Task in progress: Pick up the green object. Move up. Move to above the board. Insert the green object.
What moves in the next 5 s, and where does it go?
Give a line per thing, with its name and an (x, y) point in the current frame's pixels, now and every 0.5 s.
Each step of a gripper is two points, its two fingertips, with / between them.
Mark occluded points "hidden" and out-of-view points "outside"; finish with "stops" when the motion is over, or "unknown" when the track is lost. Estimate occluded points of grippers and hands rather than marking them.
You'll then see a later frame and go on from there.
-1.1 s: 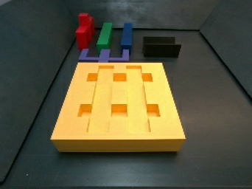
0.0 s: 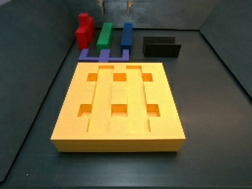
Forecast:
green bar block: (105, 37) (105, 37) (105, 37) (105, 37) (106, 37) (106, 37) (107, 37) (107, 34) (107, 21) hidden hidden
robot gripper: (103, 15)/(128, 15) (99, 27)/(123, 27) (96, 33)/(119, 34) (96, 35)/(118, 35) (98, 35)/(116, 35) (101, 36)/(112, 36) (102, 35)/(113, 35) (102, 31)/(113, 31) (102, 18)/(113, 18) outside outside

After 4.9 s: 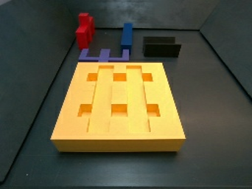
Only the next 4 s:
green bar block: hidden hidden hidden hidden (102, 18) (94, 52) (94, 71) (96, 84) (101, 91)
robot gripper: outside outside outside outside (91, 13)/(117, 14) (84, 44)/(109, 46) (84, 63)/(107, 65) (86, 77)/(108, 79) (90, 83)/(112, 85)

